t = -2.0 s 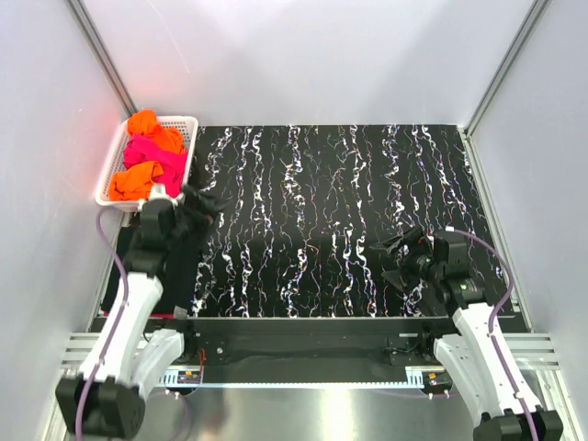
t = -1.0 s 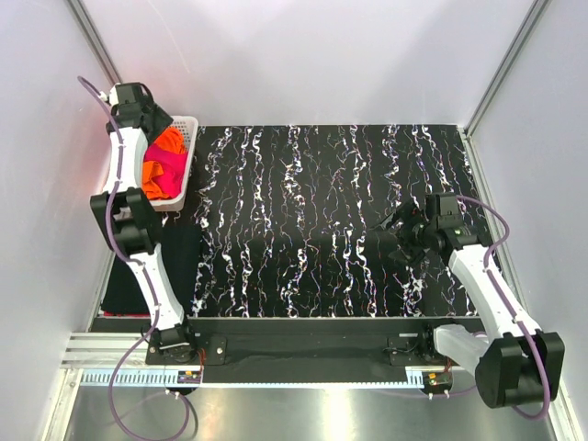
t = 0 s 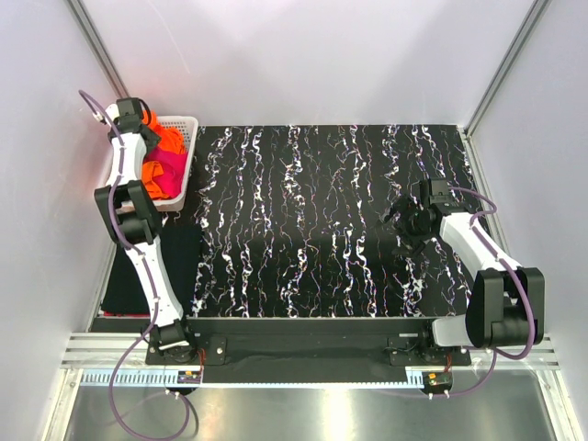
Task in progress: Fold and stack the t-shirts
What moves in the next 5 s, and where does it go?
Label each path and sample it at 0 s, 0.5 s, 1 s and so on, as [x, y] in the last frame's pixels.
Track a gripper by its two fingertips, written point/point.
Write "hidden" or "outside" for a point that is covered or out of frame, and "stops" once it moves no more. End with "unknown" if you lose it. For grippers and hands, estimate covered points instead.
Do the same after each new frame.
pink t-shirt: [156, 163] [161, 163] [156, 145] [173, 139] [227, 162] [328, 246] [332, 249] [332, 249] [328, 242] [318, 211] [316, 202]
robot's left gripper: [143, 156]/[151, 146] [150, 140]/[150, 140] [145, 106]/[145, 106] [120, 46]/[120, 46] [220, 58]/[220, 58] [272, 224]/[295, 222] [236, 257]/[260, 250] [244, 241]/[264, 234] [257, 226]/[257, 226] [229, 182]/[229, 182] [200, 184]/[200, 184]
robot's right gripper: [374, 228]/[393, 250] [373, 226]/[392, 248] [371, 223]/[390, 245] [372, 222]/[390, 244] [368, 224]/[387, 246] [365, 238]/[386, 254] [348, 268]/[371, 278] [350, 262]/[367, 269] [361, 254]/[361, 254] [389, 196]/[389, 196] [411, 200]/[411, 200]

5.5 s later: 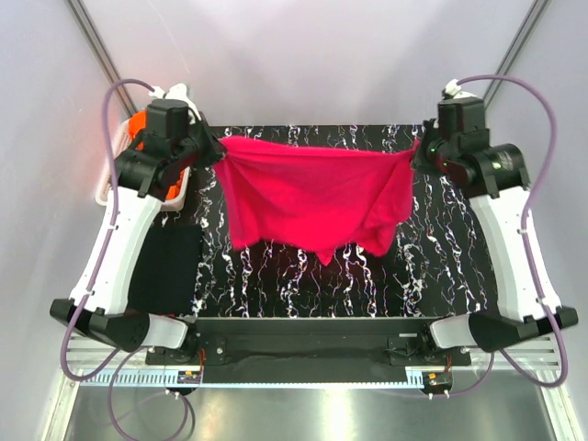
pink t-shirt: [314, 193] [338, 188] [326, 238] [329, 223] [327, 217] [327, 215] [327, 214] [325, 207] [321, 202] stops
robot's left gripper: [223, 148]/[223, 148] [196, 158]/[196, 158] [215, 165]/[215, 165] [240, 174]/[240, 174] [226, 158]/[245, 152] [204, 204]/[224, 200] [211, 236]/[229, 229] [210, 236]/[231, 226] [210, 239]/[225, 229] [208, 248]/[219, 240] [209, 251]/[218, 244]
robot's right gripper: [414, 160]/[414, 160] [484, 173]/[484, 173] [459, 144]/[459, 144] [399, 139]/[399, 139] [381, 130]/[389, 130] [384, 168]/[410, 178] [388, 263]/[389, 264] [385, 237]/[387, 238] [387, 212]/[413, 226] [406, 240]/[422, 251] [407, 245]/[421, 256]

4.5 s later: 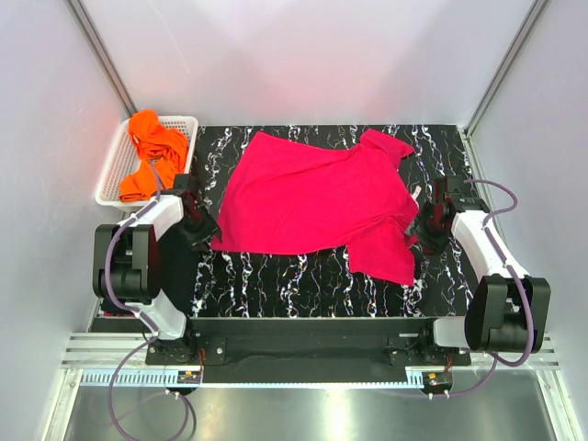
pink t-shirt: [321, 202] [321, 202] [321, 202] [322, 202] [324, 202] [337, 189] [353, 169] [339, 176] [336, 201] [334, 212] [334, 209]
robot's left gripper: [208, 249]/[219, 241] [209, 251]/[217, 245] [212, 246]/[212, 246] [214, 238]/[214, 238] [214, 237]/[214, 237] [210, 207]/[210, 207] [200, 108]/[200, 108] [117, 96]/[117, 96] [183, 99]/[183, 99] [232, 133]/[232, 133] [228, 138]/[228, 138]
robot's right gripper: [406, 240]/[422, 251] [407, 245]/[421, 256] [405, 255]/[424, 271] [405, 273]/[417, 284] [410, 279]/[414, 284] [431, 218]/[431, 218] [499, 104]/[499, 104] outside [532, 87]/[532, 87] [445, 123]/[445, 123] [429, 137]/[429, 137]

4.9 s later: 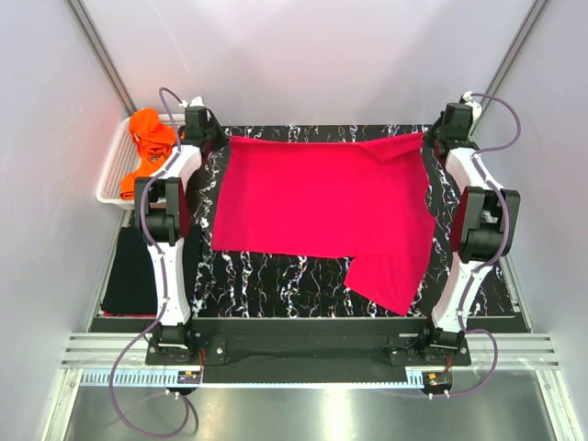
pink t-shirt: [334, 209] [334, 212] [334, 217] [334, 220] stops
robot's left gripper: [228, 139]/[228, 139] [230, 149]/[230, 149] [227, 167]/[227, 167] [227, 175]/[227, 175] [226, 178]/[226, 178] [226, 182]/[226, 182] [222, 183]/[226, 181] [224, 173]/[231, 170] [240, 174]/[245, 171] stops
robot's right gripper: [429, 137]/[429, 137] [428, 149]/[428, 149] [428, 169]/[428, 169] [430, 177]/[430, 177] [424, 197]/[424, 197] [425, 200]/[425, 200] [423, 202]/[424, 202] [427, 168]/[437, 176] [418, 168]/[429, 176] [429, 171]/[432, 173] [424, 174]/[439, 186]

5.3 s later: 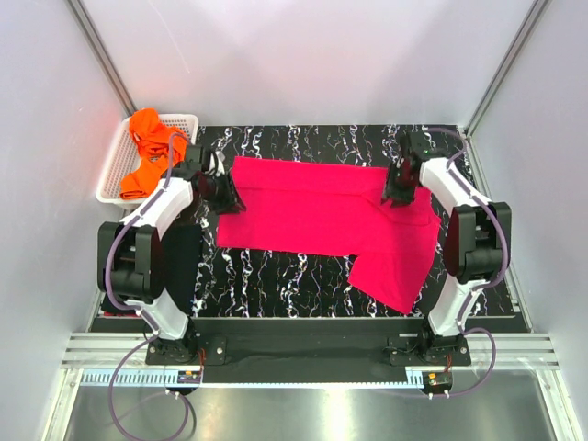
robot's left gripper: [240, 211]/[245, 208] [243, 208]/[247, 206] [243, 210]/[247, 208] [241, 208]/[245, 207] [240, 211]/[244, 209] [240, 211]/[244, 209] [240, 211]/[244, 210] [239, 211]/[243, 210] [239, 212]/[243, 210] [241, 214]/[245, 212] [255, 220]/[263, 217]
robot's right gripper: [384, 203]/[392, 206] [384, 212]/[395, 215] [396, 211]/[396, 212] [400, 192]/[400, 192] [398, 175]/[409, 178] [386, 201]/[392, 203] [389, 196]/[400, 202] [387, 191]/[398, 197] [386, 187]/[387, 188] [382, 198]/[382, 198] [385, 206]/[392, 218]

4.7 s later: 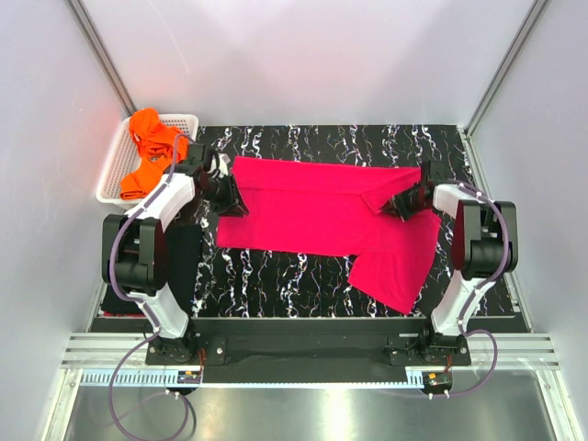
robot's left gripper: [243, 215]/[248, 213] [265, 214]/[273, 211] [305, 202]/[310, 200] [359, 208]/[364, 205] [372, 218]/[377, 215] [370, 220]/[376, 216] [369, 220]/[378, 214] [367, 215]/[371, 211] [371, 211]/[371, 211] [370, 210]/[370, 210] [364, 211]/[364, 211]
robot's right gripper: [381, 210]/[382, 212] [412, 192]/[422, 204] [421, 204]/[426, 208] [423, 210]/[429, 215] [424, 210]/[430, 215] [422, 212]/[429, 217] [425, 212]/[432, 218] [424, 211]/[431, 216] [424, 208]/[430, 213] [427, 210]/[427, 210] [425, 219]/[425, 219]

